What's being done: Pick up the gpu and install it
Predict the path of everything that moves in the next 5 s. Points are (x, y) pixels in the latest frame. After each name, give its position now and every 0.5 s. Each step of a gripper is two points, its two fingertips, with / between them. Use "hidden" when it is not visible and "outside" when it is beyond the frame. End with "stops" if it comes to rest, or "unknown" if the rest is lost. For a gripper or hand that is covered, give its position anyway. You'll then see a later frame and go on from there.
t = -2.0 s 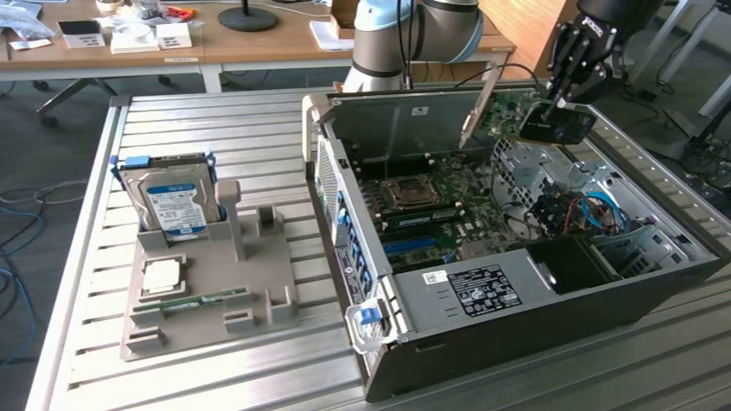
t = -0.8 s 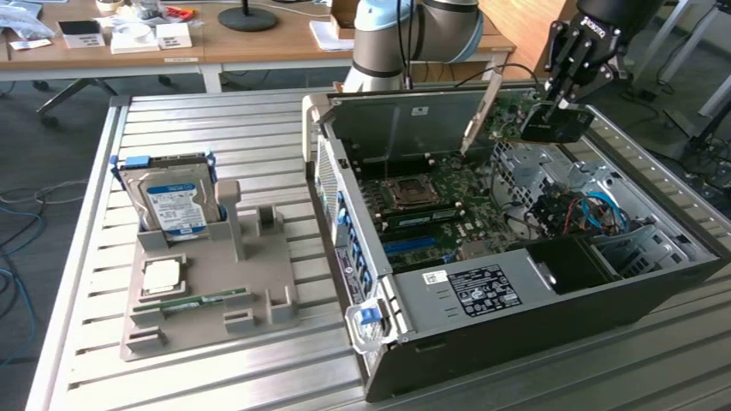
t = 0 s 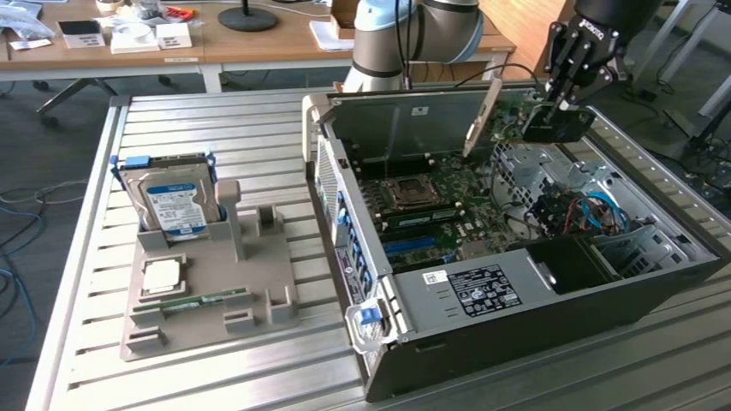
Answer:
green graphics card with black fan: (530, 120) (529, 120) (528, 120) (528, 121) (527, 121) (526, 121) (526, 122) (525, 123) (523, 126) (521, 128) (519, 130)

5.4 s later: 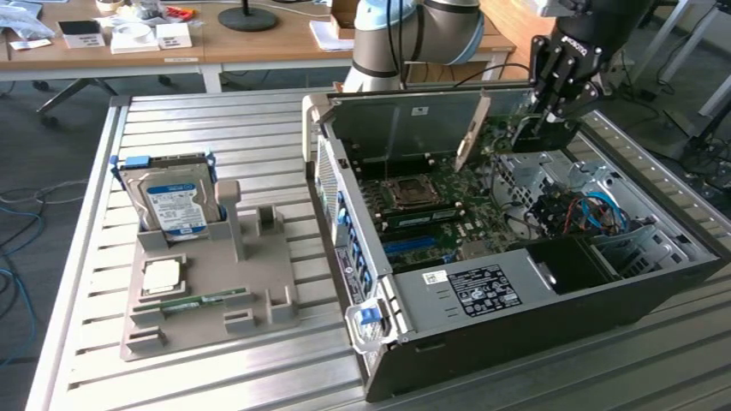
green graphics card with black fan: (517, 132) (515, 134) (512, 136) (509, 138) (506, 140) (504, 141) (504, 142) (503, 143) stops
gripper: (536, 120)/(542, 129) (530, 125)/(537, 133) (524, 128)/(530, 137) (523, 129)/(529, 137) (523, 129)/(529, 137) (521, 131)/(527, 140) (520, 133)/(527, 141) stops

